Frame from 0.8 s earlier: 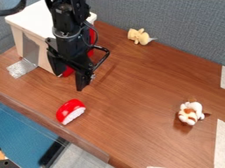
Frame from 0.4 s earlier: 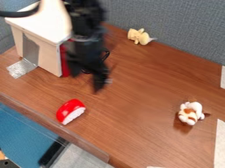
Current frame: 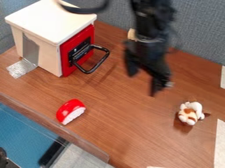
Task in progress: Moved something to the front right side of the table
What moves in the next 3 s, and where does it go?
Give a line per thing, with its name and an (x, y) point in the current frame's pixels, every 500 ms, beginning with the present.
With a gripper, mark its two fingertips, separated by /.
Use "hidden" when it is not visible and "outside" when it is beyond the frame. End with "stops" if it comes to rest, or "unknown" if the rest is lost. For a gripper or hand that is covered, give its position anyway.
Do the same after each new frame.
white and brown plush toy: (191, 113) (191, 113) (191, 113) (191, 113) (190, 114) (164, 111) (131, 129)
black robot gripper: (131, 76)/(153, 95) (150, 89)/(171, 109) (169, 102)/(190, 122) (178, 108)/(196, 126) (180, 110)/(193, 123) (155, 107)/(167, 120) (123, 125)/(135, 139)

